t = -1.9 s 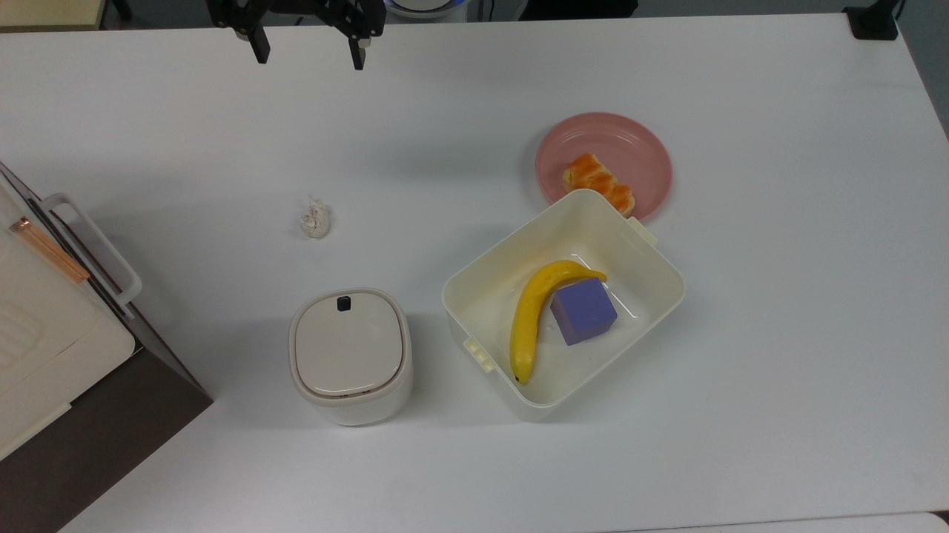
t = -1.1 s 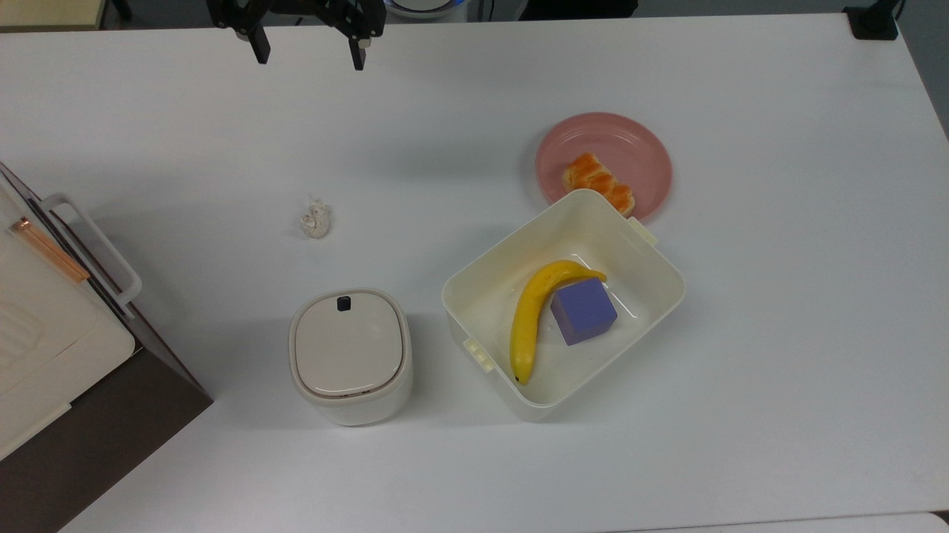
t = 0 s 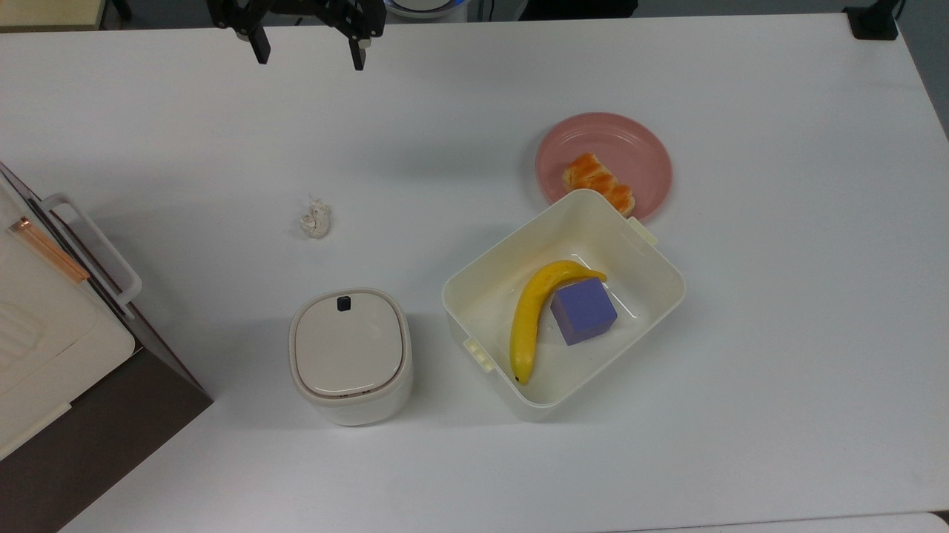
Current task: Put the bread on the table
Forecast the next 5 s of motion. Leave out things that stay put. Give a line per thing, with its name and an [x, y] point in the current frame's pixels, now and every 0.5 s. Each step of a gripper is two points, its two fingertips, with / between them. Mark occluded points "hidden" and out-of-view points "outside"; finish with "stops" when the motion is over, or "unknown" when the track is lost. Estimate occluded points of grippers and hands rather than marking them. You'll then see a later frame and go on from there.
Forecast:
gripper: [269, 56]/[357, 62] [271, 57]/[358, 63] [271, 57]/[358, 63] [289, 59]/[375, 55] [356, 90]/[432, 79] [441, 123]/[507, 118] [518, 121]/[580, 122] [555, 161]/[612, 170] [580, 158]/[633, 163] [570, 175]/[618, 178] [584, 184]/[597, 185]

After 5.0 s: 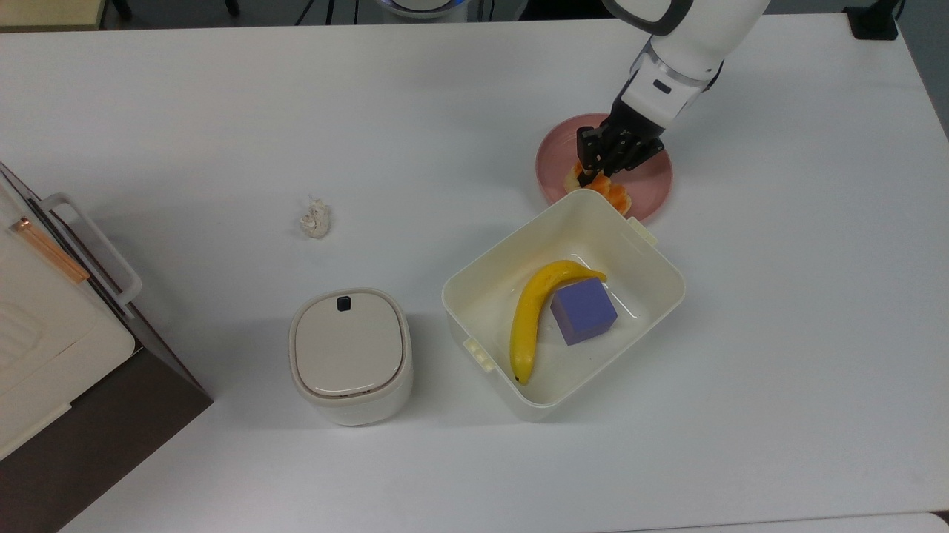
golden bread roll: [598, 188] [586, 177] [563, 127] [449, 137] [415, 162] [405, 180] [396, 185] stops
gripper: [584, 184]/[597, 185] [576, 174]/[581, 173] [555, 118]/[560, 115] [438, 133]/[443, 129] [397, 156]/[403, 152] [394, 178]/[403, 172] [379, 188]/[422, 160] [355, 170]/[414, 143] [313, 119]/[379, 88] [273, 84]/[350, 58] [231, 76]/[320, 77]

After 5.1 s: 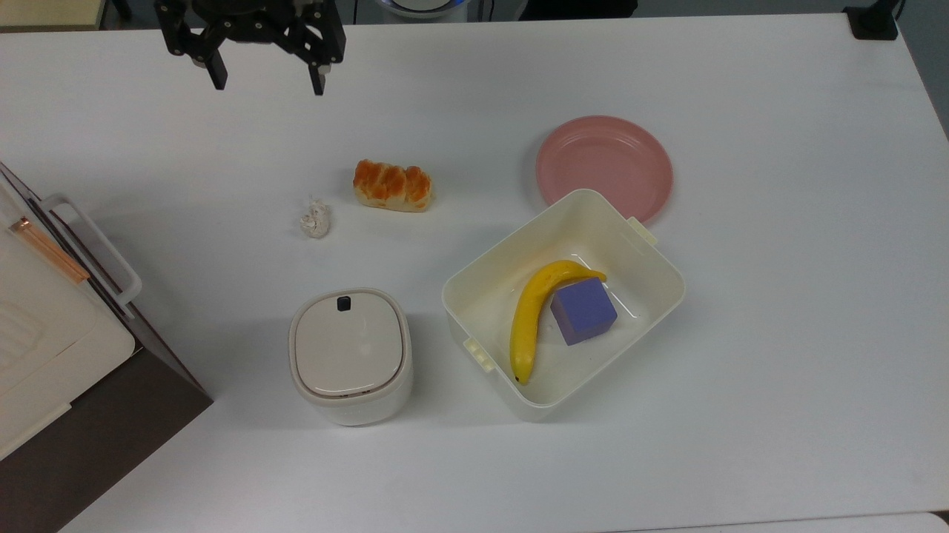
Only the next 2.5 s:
gripper: [227, 81]/[317, 86] [220, 52]/[309, 60] [254, 51]/[339, 56] [263, 45]/[348, 51] [269, 41]/[353, 48] [270, 41]/[354, 49]

